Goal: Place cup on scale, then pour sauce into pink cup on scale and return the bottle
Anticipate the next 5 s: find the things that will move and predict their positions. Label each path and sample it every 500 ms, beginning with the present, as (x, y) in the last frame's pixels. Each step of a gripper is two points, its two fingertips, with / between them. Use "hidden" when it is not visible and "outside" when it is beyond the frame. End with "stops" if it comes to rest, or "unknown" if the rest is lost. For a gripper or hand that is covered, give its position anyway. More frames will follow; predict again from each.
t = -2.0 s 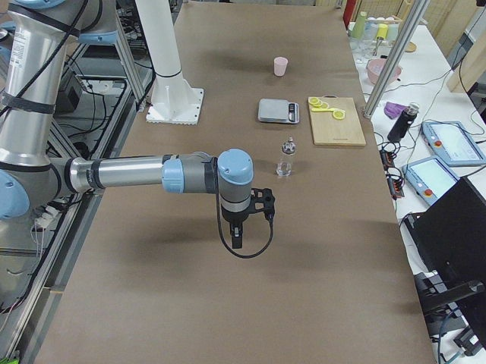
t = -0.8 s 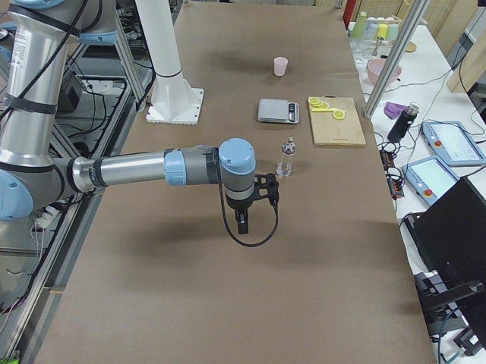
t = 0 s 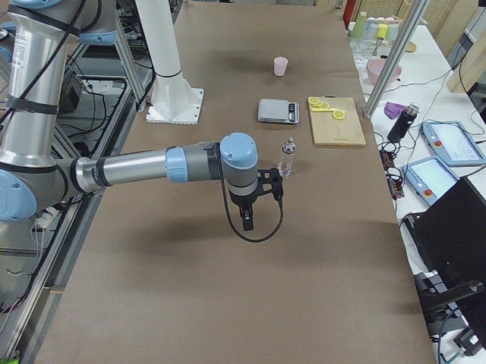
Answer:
pink cup: (280, 66) (280, 66) (280, 66) (280, 66) (280, 66) (279, 67) (280, 66) (280, 70) (280, 77) (277, 87) (277, 94)
robot's left gripper: outside (289, 1)/(283, 6) (282, 26)/(278, 31) (277, 48)/(276, 54) (278, 57)/(277, 62) (278, 60)/(278, 63) (278, 61)/(278, 61) (283, 62)/(283, 62) (279, 71)/(279, 71) (273, 81)/(273, 81) (276, 89)/(276, 89)

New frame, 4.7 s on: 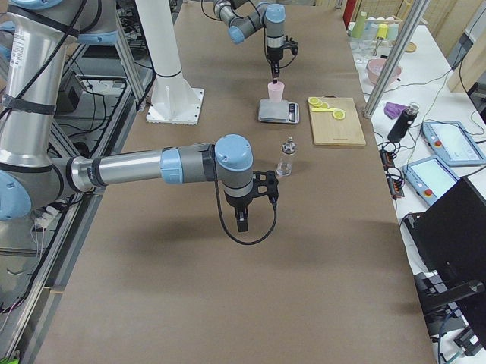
pink cup: (276, 92) (277, 96) (278, 98) stops
robot's left gripper: (274, 85)/(274, 86) (277, 90)/(277, 90) (276, 92)/(276, 92) (275, 93)/(275, 93) (275, 93)/(275, 93) (275, 95)/(275, 95) (274, 93)/(275, 96) (279, 79)/(279, 88) (286, 44)/(283, 53) (295, 10)/(288, 19) outside/(286, 2)
robot's right gripper: (241, 202)/(244, 227) (241, 202)/(244, 227) (241, 202)/(244, 227) (241, 202)/(243, 227) (241, 202)/(243, 227) (239, 201)/(242, 227) (239, 201)/(242, 226) (240, 201)/(242, 226) (242, 197)/(246, 222) (247, 186)/(249, 211) (252, 172)/(252, 195)

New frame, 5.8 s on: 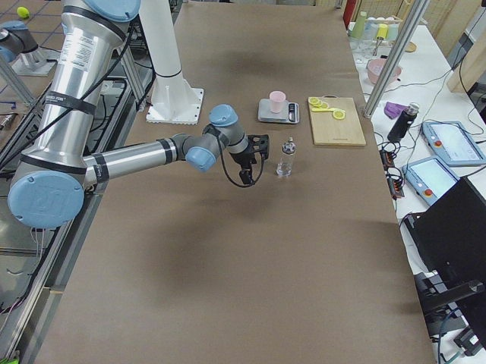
robot's right gripper: (255, 165)/(253, 184) (255, 162)/(253, 179) (256, 156)/(256, 172) (263, 146)/(262, 161) (265, 151)/(265, 165) (269, 156)/(269, 169) (274, 157)/(275, 169) (281, 158)/(281, 170) (284, 159)/(284, 171) (285, 161)/(284, 173) (285, 164)/(285, 175)

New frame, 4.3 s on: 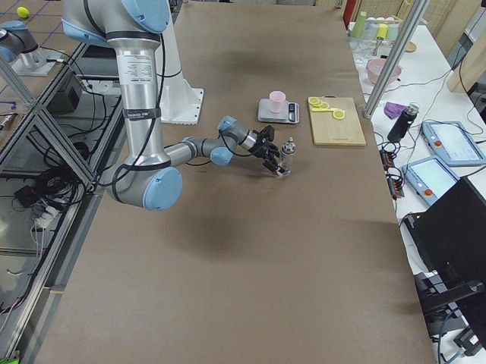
clear glass sauce bottle with metal spout: (286, 158) (287, 160) (288, 157) (289, 155) (290, 152) (292, 149) (293, 146) (295, 139) (296, 128) (293, 120) (291, 115)
robot's left gripper: outside/(283, 2) outside/(283, 2) outside/(283, 2) outside/(283, 2) outside/(283, 2) outside/(281, 2) outside outside outside stops
robot's right gripper: (284, 160)/(284, 172) (285, 163)/(285, 174) (286, 165)/(286, 174) (287, 164)/(286, 172) (288, 157)/(288, 166) (289, 154)/(290, 163) (290, 152)/(292, 161) (293, 148)/(295, 153) (293, 143)/(294, 145) (291, 132)/(294, 132) (289, 131)/(293, 130)

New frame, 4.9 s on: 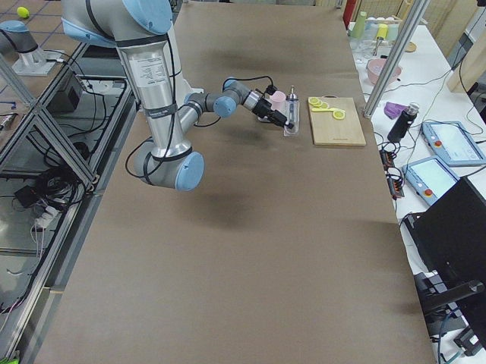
clear glass sauce bottle with metal spout: (292, 114) (288, 117) (285, 119) (285, 116) (286, 112) (288, 109) (290, 106) (293, 104) (295, 103) (295, 101) (297, 99)
robot's right gripper: (290, 130)/(293, 129) (287, 134)/(291, 131) (283, 135)/(287, 129) (284, 131)/(287, 123) (286, 125)/(289, 116) (288, 122)/(291, 112) (290, 121)/(293, 110) (294, 119)/(296, 108) (297, 116)/(298, 104) (298, 115)/(299, 103) (299, 112)/(300, 100)

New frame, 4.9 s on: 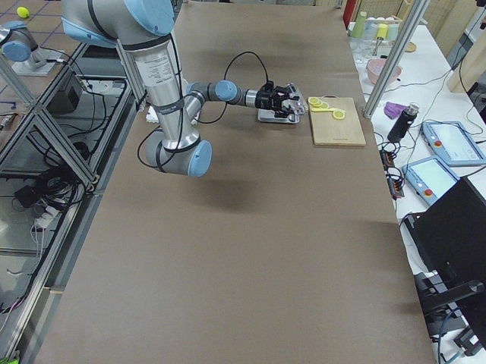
clear glass sauce bottle with metal spout: (296, 99) (298, 99) (299, 98) (300, 98) (300, 99) (300, 99) (299, 98) (298, 95) (297, 93) (292, 93) (287, 94)

